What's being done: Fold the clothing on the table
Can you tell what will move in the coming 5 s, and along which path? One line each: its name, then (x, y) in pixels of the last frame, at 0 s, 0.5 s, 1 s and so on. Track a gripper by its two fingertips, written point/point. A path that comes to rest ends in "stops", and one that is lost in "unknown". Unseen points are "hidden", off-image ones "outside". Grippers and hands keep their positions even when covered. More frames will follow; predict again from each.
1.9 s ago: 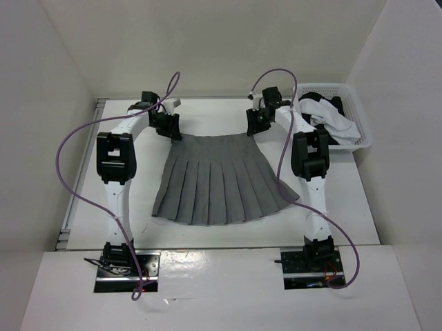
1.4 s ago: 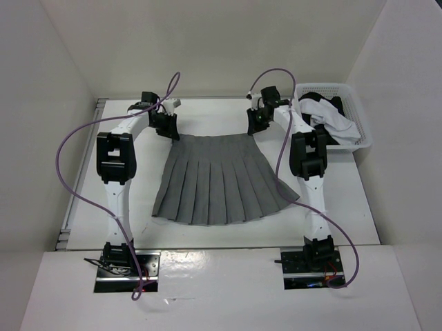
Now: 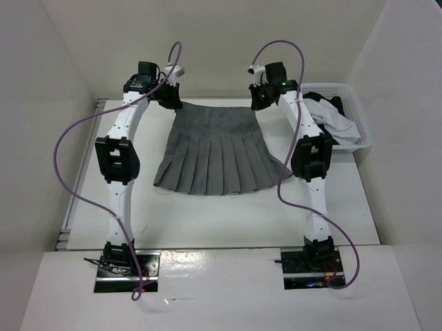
grey pleated skirt: (218, 152) (224, 158) (227, 171) (233, 187) (233, 191) (233, 192) (233, 192) (233, 192) (233, 192) (224, 178) (220, 159)
robot's left gripper: (181, 106)/(182, 107) (175, 123)/(175, 124) (179, 145)/(179, 146) (187, 172)/(187, 172) (189, 187)/(191, 195) (167, 164)/(182, 175) (133, 163)/(153, 166) (126, 164)/(147, 166) (123, 166)/(145, 167) stops
robot's right gripper: (251, 108)/(251, 108) (259, 103)/(259, 103) (266, 125)/(266, 125) (270, 148)/(270, 148) (263, 186)/(266, 171) (252, 184)/(262, 168) (242, 188)/(258, 177) (229, 195)/(246, 183) (228, 195)/(246, 186) (218, 180)/(237, 173) (215, 162)/(233, 155)

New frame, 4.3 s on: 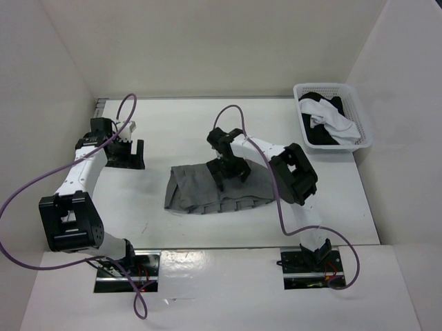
grey pleated skirt: (227, 186) (221, 166) (221, 153) stops
robot's left gripper: (123, 166)/(144, 167) (123, 166)/(144, 167) (123, 166)/(144, 167) (139, 158)/(157, 161) (153, 146)/(168, 146) (163, 136)/(175, 136) (171, 139)/(180, 139) (165, 137)/(172, 135) (168, 137)/(176, 135) (169, 132)/(178, 132) (173, 137)/(182, 136)
robot's right gripper: (222, 190)/(242, 182) (215, 171)/(234, 164) (216, 156)/(233, 147) (223, 140)/(240, 129) (263, 141)/(282, 131) (267, 140)/(286, 131) stops

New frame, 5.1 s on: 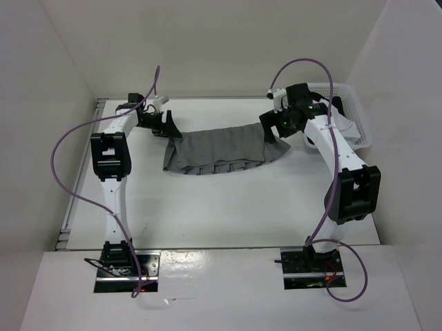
grey pleated skirt: (222, 150) (222, 150) (224, 150) (211, 157) (209, 158) (208, 160) stops
robot's left gripper: (173, 137)/(182, 136) (175, 139)/(180, 139) (178, 144)/(178, 144) (162, 154)/(162, 154) (161, 158)/(161, 158) stops
robot's right gripper: (267, 140)/(286, 131) (267, 140)/(286, 131) (266, 141)/(285, 132) (263, 143)/(279, 138) (259, 142)/(272, 138) (257, 150)/(268, 147) (249, 153)/(259, 150) (247, 154)/(257, 151) (246, 152)/(252, 151) (245, 152)/(251, 151) (244, 153)/(248, 152)

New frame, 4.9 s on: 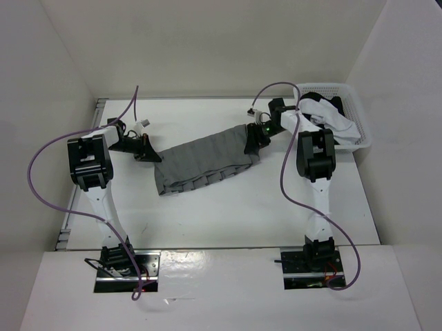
grey pleated skirt: (206, 160) (203, 161) (203, 160) (201, 161) (191, 168) (188, 169) (186, 170) (184, 171) (184, 171) (172, 169) (157, 166)
robot's left gripper: (161, 161)/(161, 161) (161, 161)/(161, 161) (161, 162)/(161, 162) (161, 161)/(161, 161) (162, 161)/(162, 161) (161, 160)/(161, 160) (161, 160)/(161, 160) (161, 160)/(161, 160) (161, 159)/(161, 159) (160, 159)/(160, 159) (121, 151)/(131, 148)
robot's right gripper: (244, 153)/(249, 152) (240, 154)/(240, 154) (244, 147)/(244, 147) (235, 136)/(235, 136) (204, 150)/(204, 150) (190, 158)/(190, 158) (180, 162)/(180, 162) (176, 166)/(176, 166) (171, 170)/(175, 164) (158, 181)/(164, 167) (172, 160)/(177, 144)

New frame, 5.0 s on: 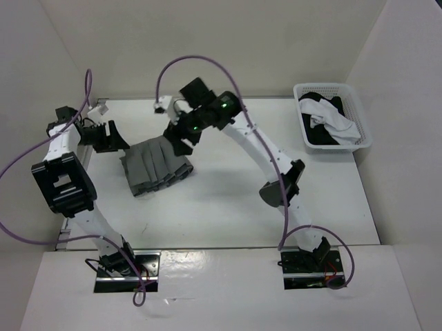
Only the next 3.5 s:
grey pleated skirt: (155, 165) (155, 165) (158, 165) (189, 164) (208, 164) stops
robot's left gripper: (119, 149)/(130, 147) (125, 144)/(136, 142) (150, 160)/(159, 157) (184, 160)/(192, 158) (208, 160)/(216, 161) (146, 108)/(162, 114) (102, 171)/(123, 167) (95, 164)/(117, 161)
robot's right gripper: (176, 155)/(181, 139) (221, 148)/(231, 136) (235, 159)/(246, 145) (240, 158)/(252, 144) (257, 153)/(271, 141) (307, 147)/(329, 141) (326, 163)/(351, 166) (326, 161)/(350, 163)

